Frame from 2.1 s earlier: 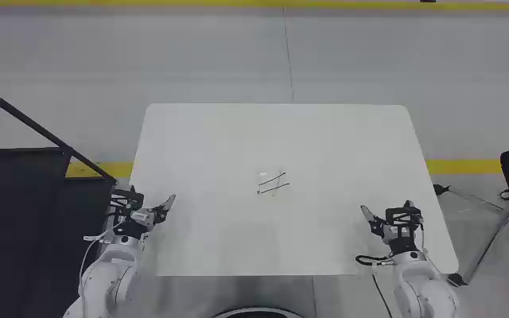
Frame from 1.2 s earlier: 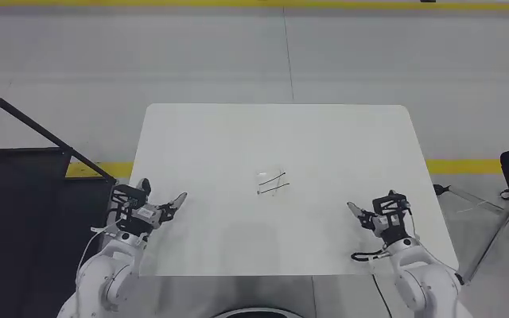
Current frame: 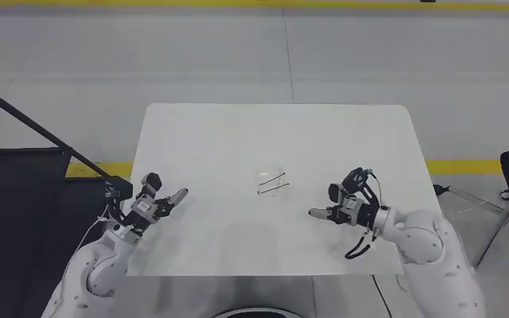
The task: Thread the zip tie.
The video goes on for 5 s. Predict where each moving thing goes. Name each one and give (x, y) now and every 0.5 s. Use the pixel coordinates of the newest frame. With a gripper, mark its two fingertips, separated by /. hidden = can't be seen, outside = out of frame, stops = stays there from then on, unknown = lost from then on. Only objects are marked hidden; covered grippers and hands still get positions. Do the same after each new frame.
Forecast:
robot's right gripper: (309, 214)/(331, 189) (298, 188)/(317, 179) (290, 184)/(304, 179) (288, 181)/(297, 179) (286, 181)/(293, 179) (286, 182)/(290, 181) (288, 181)/(288, 181) (289, 180)/(290, 180) (289, 185)/(289, 185) stops

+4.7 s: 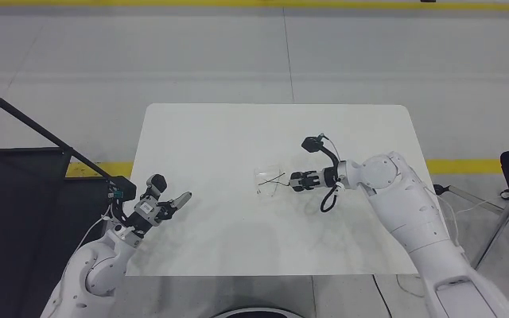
black zip tie: (280, 184) (278, 183) (278, 183) (278, 183) (278, 183) (279, 182) (281, 179) (277, 194) (273, 215) (274, 217) (268, 226)
robot's left gripper: (159, 176)/(191, 196) (159, 176)/(191, 196) (159, 176)/(191, 196) (159, 176)/(191, 196) (159, 176)/(191, 196) (159, 176)/(191, 196) (159, 176)/(191, 196) (164, 168)/(192, 197) (175, 165)/(190, 201) (175, 165)/(189, 201) (199, 169)/(212, 215)
robot's right gripper: (287, 183)/(290, 182) (285, 183)/(291, 181) (284, 180)/(291, 178) (285, 183)/(292, 179) (284, 184)/(292, 181) (283, 185)/(290, 182) (288, 181)/(288, 181) (293, 193)/(293, 193) (282, 220)/(282, 219) (290, 214)/(290, 214) (282, 224)/(282, 224)

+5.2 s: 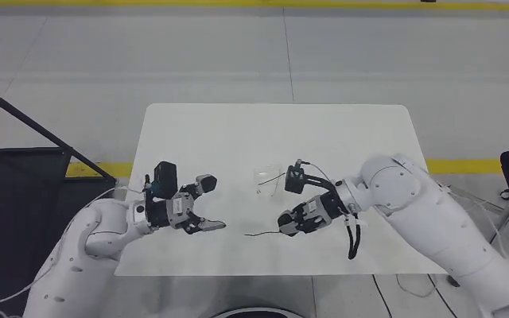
black zip tie: (264, 233) (263, 237) (257, 238) (248, 236) (246, 235) (245, 235) (243, 234) (242, 234) (238, 226) (236, 219) (237, 211)
robot's left gripper: (214, 176)/(224, 229) (222, 188)/(228, 243) (233, 198)/(237, 256) (246, 209)/(247, 245) (252, 221)/(252, 241) (253, 225)/(253, 239) (254, 229)/(254, 238) (254, 232)/(254, 233) (249, 221)/(249, 222) (242, 214)/(242, 214) (244, 204)/(244, 204)
robot's right gripper: (279, 230)/(279, 230) (278, 234)/(278, 233) (270, 236)/(270, 235) (262, 232)/(262, 232) (260, 231)/(260, 231) (258, 231)/(258, 231) (257, 232)/(257, 231) (257, 233)/(257, 230) (260, 240)/(266, 204) (264, 238)/(269, 194) (260, 236)/(266, 191)

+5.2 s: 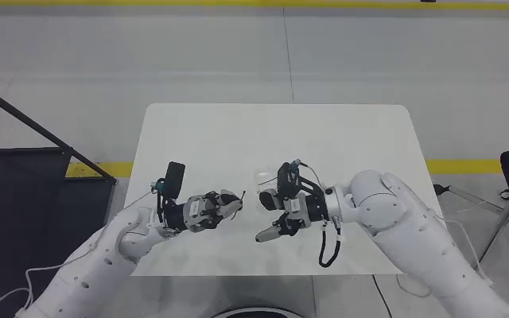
black zip tie: (239, 206) (244, 201) (243, 196) (244, 194) (244, 194) (244, 196) (246, 200) (248, 205) stops
robot's left gripper: (242, 199)/(242, 200) (247, 194)/(247, 194) (247, 188)/(247, 189) (248, 188)/(248, 188) (248, 189)/(248, 189) (246, 184)/(247, 192) (245, 182)/(245, 194) (245, 185)/(245, 206) (250, 191)/(250, 205) stops
robot's right gripper: (259, 241)/(263, 197) (243, 228)/(245, 206) (238, 222)/(240, 207) (238, 212)/(239, 207) (239, 210)/(239, 209) (241, 211)/(241, 211) (244, 217)/(244, 217) (248, 220)/(248, 219) stops

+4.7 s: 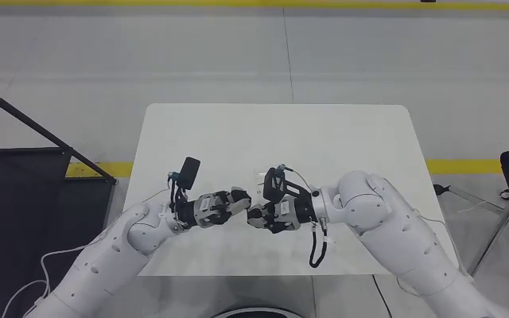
black zip tie: (247, 208) (247, 208) (246, 208) (246, 207) (236, 200) (227, 197) (225, 185) (224, 176) stops
robot's left gripper: (251, 194)/(251, 203) (250, 194)/(250, 200) (250, 197)/(250, 197) (249, 197)/(249, 197) (242, 190)/(242, 191) (227, 186)/(228, 187) (226, 171)/(227, 172) stops
robot's right gripper: (247, 221)/(247, 221) (247, 221)/(247, 221) (247, 220)/(247, 220) (247, 221)/(247, 221) (249, 226)/(253, 204) (263, 211)/(280, 179) (262, 197)/(288, 173) (266, 190)/(303, 170) (271, 184)/(308, 167) (277, 175)/(296, 167) (278, 173)/(291, 167)

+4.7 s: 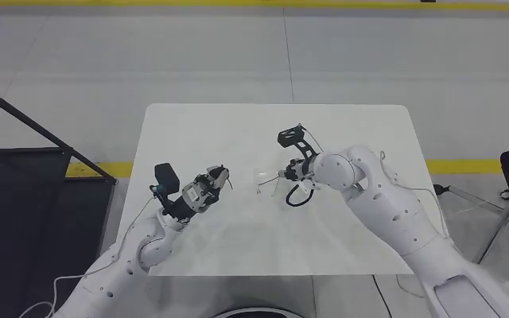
black zip tie: (227, 176) (227, 176) (227, 176) (224, 175) (223, 178) (227, 180) (236, 185) stops
black zip tie: (272, 179) (272, 176) (271, 174) (271, 174) (271, 182) (270, 185) (263, 181) (261, 182) (259, 186) (258, 187) (259, 182)
robot's left gripper: (227, 168)/(227, 168) (227, 168)/(227, 168) (227, 168)/(227, 168) (222, 165)/(222, 165) (223, 171)/(223, 171) (224, 171)/(224, 172) (237, 177)/(238, 178) (238, 178)/(238, 178) stops
robot's right gripper: (277, 174)/(294, 167) (278, 173)/(289, 168) (282, 171)/(283, 171) (281, 169)/(282, 169) (286, 184)/(286, 184) (284, 184)/(284, 184) (280, 179)/(280, 179) (279, 177)/(279, 177) (277, 186)/(278, 186) (274, 184)/(274, 184) (274, 181)/(274, 181)

